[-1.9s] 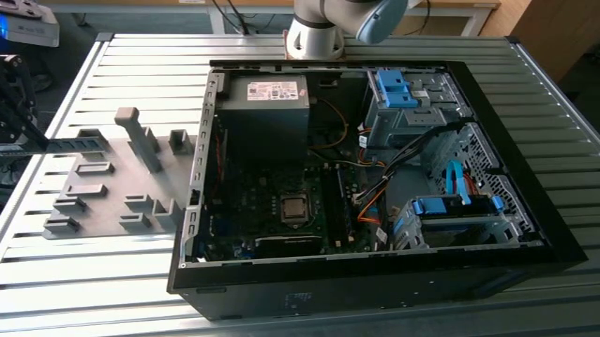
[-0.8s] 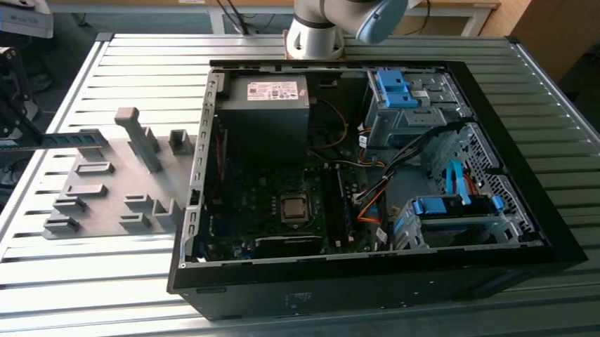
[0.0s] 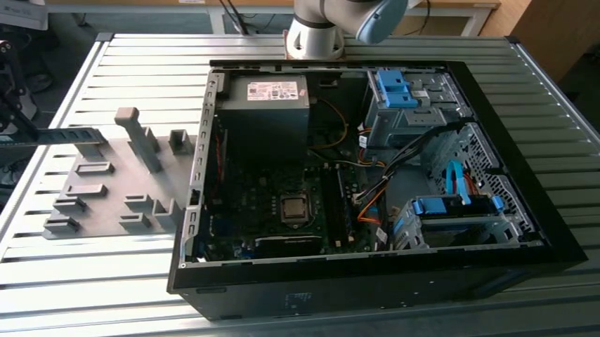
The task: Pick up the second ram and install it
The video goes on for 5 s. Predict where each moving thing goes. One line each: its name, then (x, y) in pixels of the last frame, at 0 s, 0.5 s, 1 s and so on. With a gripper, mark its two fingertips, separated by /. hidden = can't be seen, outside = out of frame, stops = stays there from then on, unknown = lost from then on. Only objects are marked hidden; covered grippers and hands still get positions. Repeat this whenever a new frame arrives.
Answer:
RAM stick: (38, 138) (35, 134) (31, 130) (28, 127) (23, 123) (20, 119) (17, 115) (14, 111) (11, 107) (7, 103) (7, 102)
gripper: (36, 142)/(35, 145) (34, 140)/(32, 142) (31, 137)/(30, 139) (28, 134)/(26, 136) (23, 130)/(22, 132) (20, 126)/(18, 128) (15, 122)/(14, 124) (11, 117)/(9, 120) (5, 112)/(4, 115) stops

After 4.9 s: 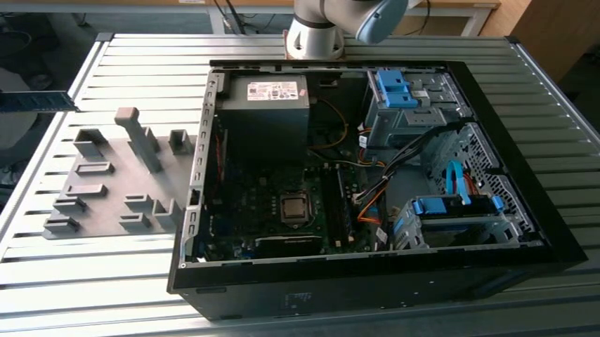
RAM stick: (7, 102) (7, 102) (8, 102) (9, 102) (11, 102) (13, 102) (14, 102) (16, 102) (18, 102) stops
gripper: (4, 110)/(2, 113) (5, 110)/(4, 113) (7, 110)/(5, 113) (8, 110)/(7, 113) (9, 110)/(8, 113) (11, 110)/(10, 113) (13, 110)/(11, 113) (14, 110)/(13, 113) (16, 110)/(15, 113) stops

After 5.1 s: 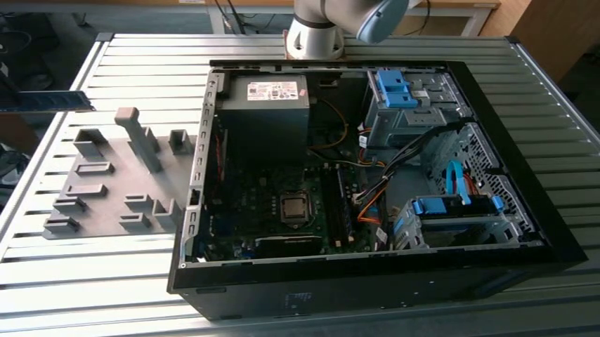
RAM stick: (22, 102) (25, 102) (27, 102) (29, 102) (32, 102) (34, 102) (37, 102) (40, 102) (43, 102) (46, 101) (50, 101)
gripper: (20, 110)/(19, 112) (23, 110)/(21, 112) (25, 110)/(24, 112) (28, 110)/(26, 112) (30, 110)/(29, 112) (33, 110)/(31, 112) (35, 110)/(34, 112) (38, 109)/(37, 112) (42, 109)/(41, 112) (45, 109)/(44, 112) (47, 109)/(46, 112)

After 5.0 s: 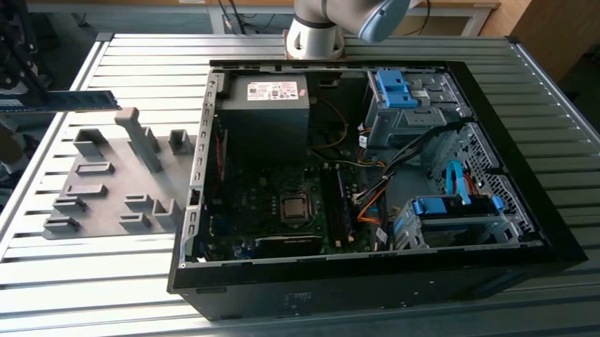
RAM stick: (50, 101) (53, 101) (57, 101) (61, 101) (68, 101) (73, 101) (79, 101) (84, 101) (89, 100) (95, 100) (101, 100)
gripper: (47, 109)/(46, 112) (50, 109)/(49, 112) (53, 109)/(52, 112) (59, 109)/(57, 111) (65, 109)/(64, 111) (71, 109)/(70, 111) (76, 109)/(75, 111) (81, 108)/(80, 111) (86, 108)/(85, 111) (92, 108)/(91, 111) (98, 108)/(97, 110)

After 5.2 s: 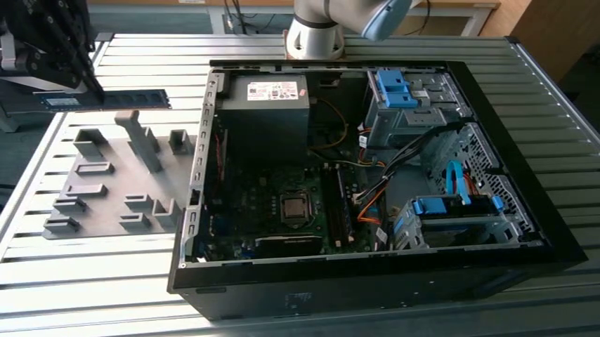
RAM stick: (103, 100) (110, 100) (116, 100) (123, 99) (129, 99) (137, 99) (143, 99) (148, 99) (154, 98) (161, 98) (166, 98)
gripper: (100, 108)/(99, 110) (106, 108)/(105, 110) (113, 108)/(112, 110) (119, 107)/(118, 110) (126, 107)/(125, 110) (132, 107)/(131, 110) (138, 107)/(138, 109) (143, 107)/(143, 109) (149, 107)/(148, 109) (154, 106)/(154, 109) (160, 106)/(159, 109)

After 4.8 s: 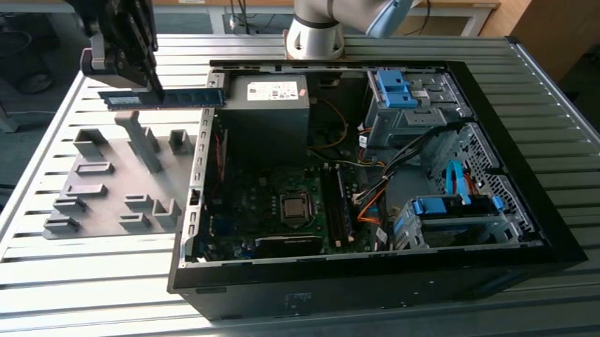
RAM stick: (163, 98) (170, 98) (175, 98) (180, 98) (184, 98) (186, 98) (189, 98) (192, 97) (195, 97) (199, 97) (203, 97)
gripper: (158, 106)/(157, 109) (163, 106)/(163, 109) (169, 106)/(168, 109) (174, 106)/(174, 108) (179, 106)/(178, 108) (179, 106)/(178, 108) (180, 106)/(180, 108) (184, 106)/(183, 108) (187, 106)/(187, 108) (191, 105)/(190, 108) (196, 105)/(196, 108)

